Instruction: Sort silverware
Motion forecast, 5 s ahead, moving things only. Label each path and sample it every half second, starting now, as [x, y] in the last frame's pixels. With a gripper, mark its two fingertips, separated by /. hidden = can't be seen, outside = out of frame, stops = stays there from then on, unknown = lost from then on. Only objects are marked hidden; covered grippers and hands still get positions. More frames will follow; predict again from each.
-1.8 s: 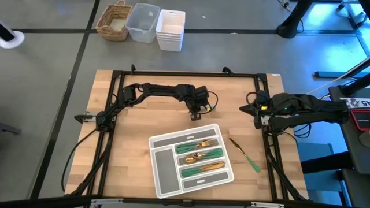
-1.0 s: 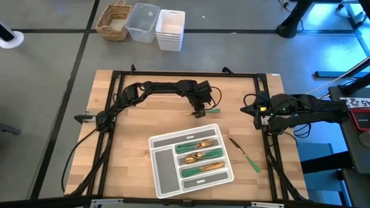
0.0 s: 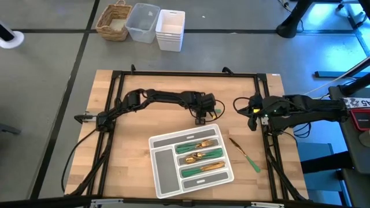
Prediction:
green-handled gold knife: [202, 112] [197, 111] [196, 111] [195, 111] [193, 111] [189, 112] [189, 112] [190, 112] stops
robot's left gripper: [205, 108]/[205, 112] [204, 105]/[204, 109] [204, 107]/[204, 110] [200, 109]/[200, 111] [191, 111]/[191, 112] [189, 111]/[189, 113] [190, 111]/[190, 114] [189, 113]/[189, 114] [191, 111]/[191, 112] stops

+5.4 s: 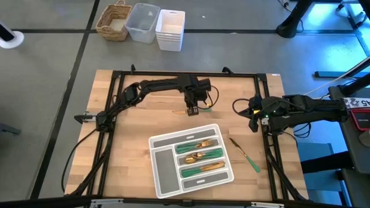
robot's left gripper: [193, 106]/[193, 106] [186, 105]/[186, 105] [190, 105]/[190, 105] [196, 108]/[197, 111] [196, 109]/[196, 112] [194, 111]/[194, 114] [194, 112]/[194, 112] [196, 110]/[197, 111] [196, 111]/[196, 111] [196, 111]/[197, 113] [193, 111]/[194, 113]
robot's right gripper: [239, 114]/[239, 114] [239, 115]/[239, 115] [239, 115]/[239, 115] [238, 114]/[238, 114] [238, 114]/[238, 114] [238, 114]/[238, 114] [238, 114]/[238, 114] [234, 117]/[234, 117] [230, 120]/[230, 120] stops

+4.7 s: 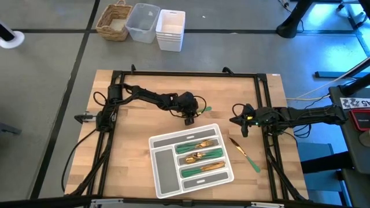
green-handled gold knife: [193, 112] [193, 112] [193, 112] [193, 111] [196, 127] [200, 144] [203, 158] [203, 161] [203, 164] stops
robot's left gripper: [195, 110]/[196, 114] [194, 112]/[194, 113] [195, 110]/[195, 110] [197, 110]/[197, 111] [204, 114]/[205, 115] [203, 138]/[203, 138] [205, 154]/[205, 155] [208, 160]/[209, 161] [208, 167]/[208, 169] [209, 162]/[209, 166] [204, 138]/[204, 142]
robot's right gripper: [230, 120]/[230, 120] [230, 120]/[230, 120] [229, 119]/[229, 119] [222, 116]/[222, 116] [219, 120]/[219, 120] [225, 117]/[225, 117] [231, 118]/[231, 118] [231, 118]/[231, 118] [231, 121]/[231, 121] [232, 126]/[232, 126] [236, 132]/[236, 132]

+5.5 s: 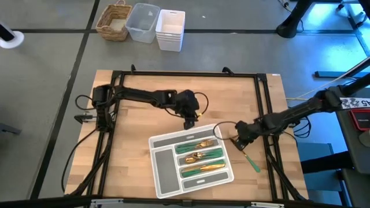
green-handled gold knife: [245, 155] [241, 145] [237, 134] [234, 123] [232, 123] [232, 123] [232, 123] [232, 123] [231, 122] [229, 119] [225, 116]
robot's left gripper: [198, 118]/[198, 121] [196, 116]/[197, 119] [196, 116]/[197, 119] [197, 116]/[197, 119] [197, 117]/[197, 121] [209, 114]/[209, 117] [210, 113]/[210, 116] [207, 115]/[207, 118] stops
robot's right gripper: [238, 144]/[238, 144] [237, 146]/[237, 146] [232, 131]/[232, 131] [227, 116]/[227, 116] [217, 104]/[217, 104] [226, 93]/[226, 93] [239, 121]/[239, 121] [244, 135]/[244, 135] [245, 135]/[245, 135] [242, 130]/[242, 130] [238, 124]/[238, 124]

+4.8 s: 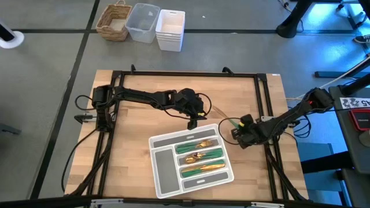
green-handled gold knife: [227, 118] [222, 113] [214, 108] [211, 107] [211, 107] [211, 107] [211, 107] [211, 107] [209, 108] [208, 110] [206, 112]
robot's left gripper: [207, 115]/[207, 118] [207, 115]/[207, 118] [207, 115]/[206, 118] [206, 112]/[206, 116] [219, 104]/[219, 108] [220, 105]/[220, 109] [217, 103]/[218, 106] [208, 99]/[209, 102] [208, 102]/[209, 105] [205, 105]/[206, 107] [206, 107]/[207, 110]
robot's right gripper: [239, 126]/[239, 126] [234, 121]/[234, 121] [220, 113]/[220, 113] [218, 105]/[218, 105] [229, 94]/[229, 94] [232, 100]/[232, 100] [232, 102]/[232, 102] [231, 103]/[231, 103] stops

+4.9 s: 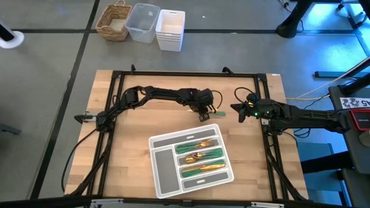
green-handled gold knife: [206, 112] [206, 113] [206, 113] [206, 113] [206, 113] [205, 113] [203, 113] [199, 113] [194, 113] [191, 113] [190, 113]
robot's left gripper: [206, 106]/[207, 109] [207, 108]/[208, 111] [213, 111]/[213, 114] [213, 112]/[213, 116] [212, 109]/[212, 112] [209, 109]/[209, 112] [203, 112]/[203, 112] [200, 111]/[200, 111] [191, 113]/[191, 113] [191, 111]/[192, 114] [193, 109]/[193, 112]

